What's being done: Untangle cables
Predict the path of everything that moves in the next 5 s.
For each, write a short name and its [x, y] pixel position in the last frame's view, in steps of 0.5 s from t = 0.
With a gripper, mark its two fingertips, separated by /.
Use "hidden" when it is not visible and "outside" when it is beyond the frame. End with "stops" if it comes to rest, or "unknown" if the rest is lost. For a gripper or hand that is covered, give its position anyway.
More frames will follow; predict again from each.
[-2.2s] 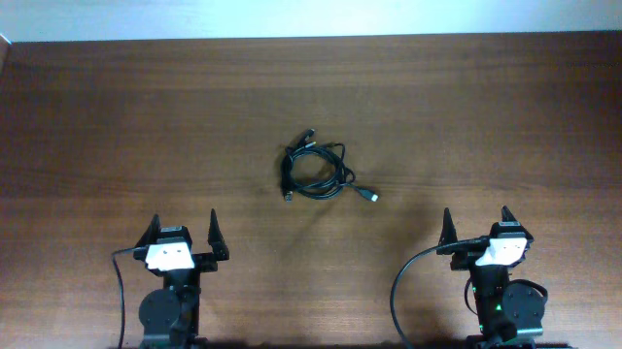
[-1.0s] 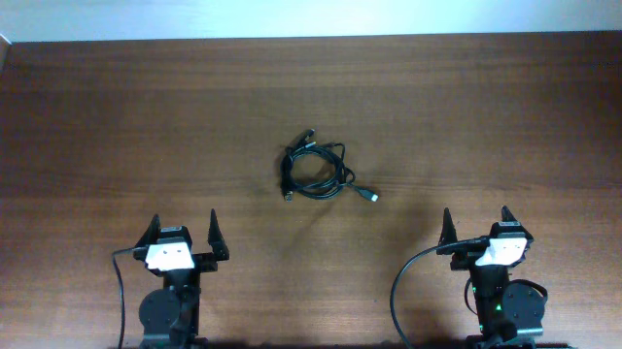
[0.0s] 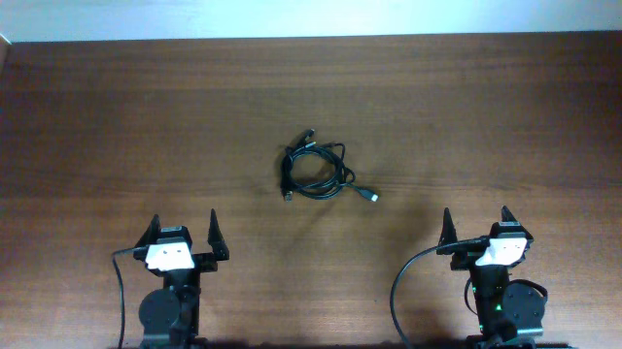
robot's left gripper: [158, 218]/[210, 212] [171, 220]/[222, 218] [170, 169]/[229, 181] [186, 91]/[246, 111] [245, 95]/[292, 108] [308, 131]/[329, 172] [296, 139]/[304, 179] [308, 161]/[315, 197] [309, 185]/[316, 215] [313, 190]/[317, 210] [312, 179]/[317, 199]
robot's right gripper: [448, 211]/[501, 208] [445, 214]/[497, 211] [458, 202]/[517, 190] [450, 148]/[508, 141] [466, 97]/[529, 97] [465, 112]/[528, 111] [465, 119]/[528, 118] stops

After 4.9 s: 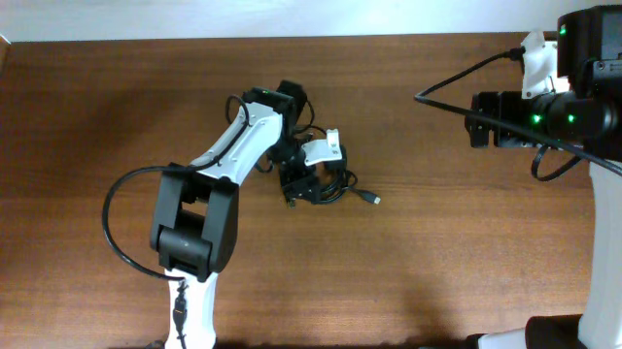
thick black cable: [320, 178] [320, 178] [316, 174] [328, 146] [330, 112] [297, 110] [284, 118] [273, 127] [289, 110] [283, 108] [260, 115]
thin black cable: [320, 173] [320, 173] [313, 176] [323, 160] [327, 128] [297, 121] [289, 123] [283, 124] [298, 109] [296, 104] [273, 108]
robot's left gripper: [313, 182]/[318, 202] [317, 190]/[317, 190] [322, 165]/[322, 165] [342, 98]/[342, 98] [343, 38]/[343, 38] [327, 23]/[327, 23] [290, 7]/[291, 7] [269, 7]/[271, 8] [218, 7]/[220, 7] [222, 6]/[222, 6] [246, 10]/[246, 10]
robot's right gripper: [466, 122]/[527, 121] [466, 122]/[527, 121] [467, 121]/[525, 120] [440, 128]/[492, 122] [378, 147]/[424, 127] [329, 174]/[360, 130] [317, 169]/[340, 125] [312, 138]/[312, 137] [354, 100]/[354, 99] [347, 104]/[347, 104] [345, 113]/[345, 113]

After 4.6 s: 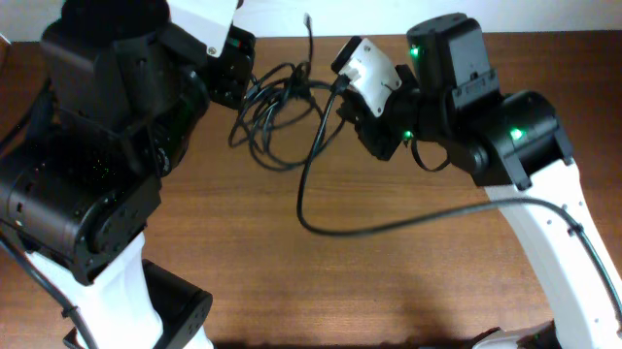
thick black cable: [277, 111] [254, 116] [263, 131] [244, 133] [249, 132] [280, 110] [315, 86] [286, 69] [294, 89] [301, 121] [306, 149]
thin black cable: [292, 105] [266, 110] [278, 130] [257, 132] [261, 132] [299, 113] [341, 91] [365, 74] [376, 90] [361, 117] [339, 141]
robot's left gripper: [228, 7]/[228, 7] [247, 10]/[247, 10] [247, 11]/[247, 11] [247, 12]/[247, 12] [246, 15]/[248, 16] [246, 19]/[247, 19] [201, 18]/[202, 19] [56, 45]/[56, 45] [41, 50]/[41, 50] [162, 29]/[162, 29] [208, 26]/[267, 46]
robot's right gripper: [340, 110]/[340, 110] [346, 116]/[346, 115] [357, 127]/[357, 127] [300, 183]/[311, 136] [295, 134]/[305, 86] [283, 131]/[286, 107] [344, 87]/[345, 86] [537, 54]/[538, 54] [567, 55]/[567, 55] [423, 83]/[423, 83] [390, 116]/[436, 82]

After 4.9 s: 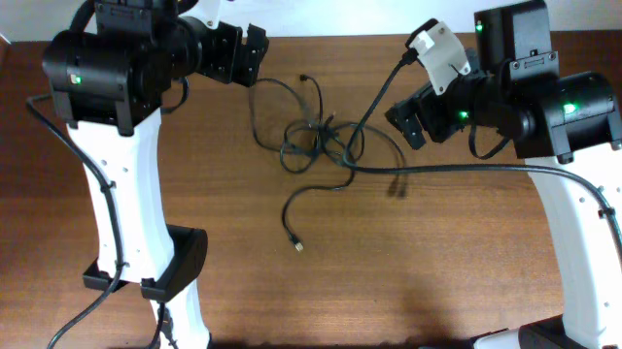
thick black cable: [306, 149] [304, 149] [302, 149] [302, 149] [299, 153] [340, 179] [366, 197] [366, 199] [367, 201] [367, 202] [348, 198]
thin black cable: [340, 141] [337, 141] [335, 141] [335, 141] [333, 142] [345, 194] [375, 196] [384, 196] [384, 198] [384, 199] [398, 203]
robot's left gripper: [208, 26]/[267, 46] [208, 25]/[268, 46] [190, 32]/[255, 57] [127, 40]/[211, 65] [89, 42]/[179, 57] [215, 42]/[272, 71] [311, 83]/[342, 119] [357, 119]/[371, 156] [374, 114]/[400, 140] [391, 164]/[400, 199] [392, 187]/[392, 187]
robot's right gripper: [389, 115]/[434, 79] [343, 144]/[380, 108] [306, 173]/[330, 140] [304, 177]/[327, 146] [327, 166]/[327, 165] [370, 84]/[371, 84] [415, 44]/[415, 44] [469, 40]/[469, 40] [465, 58]/[465, 58] [465, 61]/[465, 61] [465, 65]/[465, 65]

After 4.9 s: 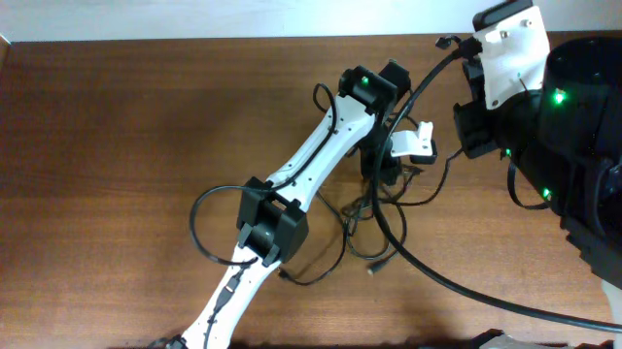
thick black cable: [367, 207] [268, 165] [169, 124] [234, 136] [299, 147] [300, 147] [300, 147] [301, 148] stops
thin black cable: [382, 204] [463, 203] [544, 202] [532, 129] [520, 56] [530, 60] [537, 76] [540, 80] stops
robot's left gripper: [394, 182]/[395, 183] [313, 102]/[313, 102] [164, 57]/[164, 57] [215, 57]/[215, 57] [307, 84]/[307, 84] [307, 84]/[307, 84] [306, 84]/[306, 84] [306, 87]/[306, 87] stops
robot's right gripper: [465, 65]/[465, 65] [617, 19]/[617, 19] outside outside outside outside [573, 69]/[573, 69] [545, 58]/[587, 73] [521, 49]/[546, 88] [489, 82]/[493, 122] [486, 91]/[485, 128]

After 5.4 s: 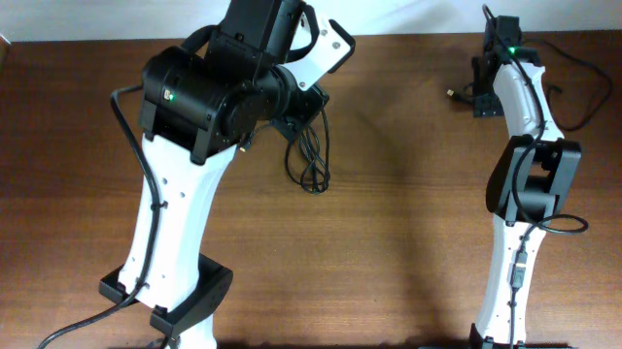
thin black cable: [544, 82] [544, 84] [544, 85] [544, 85] [544, 85] [544, 85] [544, 85] [544, 85] [544, 85] [548, 84] [577, 83]
robot's right gripper: [482, 78]/[483, 111] [476, 109]/[476, 109] [536, 39]/[536, 39] [514, 53]/[514, 53] [494, 88]/[494, 88] [491, 112]/[487, 121] [491, 86]/[486, 112] [487, 115]/[480, 141] [469, 86]/[457, 111] [474, 112]/[474, 112] [568, 126]/[569, 126]

